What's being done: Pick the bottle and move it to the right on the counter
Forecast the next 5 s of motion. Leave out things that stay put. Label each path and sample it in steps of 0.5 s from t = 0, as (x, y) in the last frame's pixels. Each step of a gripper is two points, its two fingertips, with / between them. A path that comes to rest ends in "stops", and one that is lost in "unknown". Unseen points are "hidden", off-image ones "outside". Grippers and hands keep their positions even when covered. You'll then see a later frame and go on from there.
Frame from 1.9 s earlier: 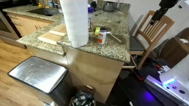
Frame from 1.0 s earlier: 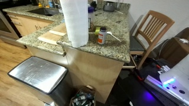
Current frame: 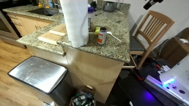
gripper: outside/(145, 8) (149, 2)/(152, 11) (129, 8)/(131, 16) (126, 13)/(127, 21) (111, 26)/(110, 33) (110, 26)/(108, 34) (105, 27)/(102, 34) (104, 26)/(100, 33) stops

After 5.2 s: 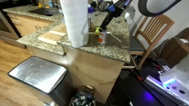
white bottle with orange label: (102, 35) (104, 35) (100, 31) (100, 28) (100, 24) (101, 21) hidden hidden hidden hidden hidden
gripper: (104, 26)/(100, 31) (102, 28)/(100, 30) (100, 25)/(98, 28) (97, 19)/(96, 21) (98, 21)/(96, 24) (99, 12)/(97, 15) outside outside outside outside outside

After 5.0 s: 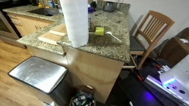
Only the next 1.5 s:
gripper: outside (132, 8)/(129, 6) (128, 11)/(124, 10) (124, 15)/(120, 15)

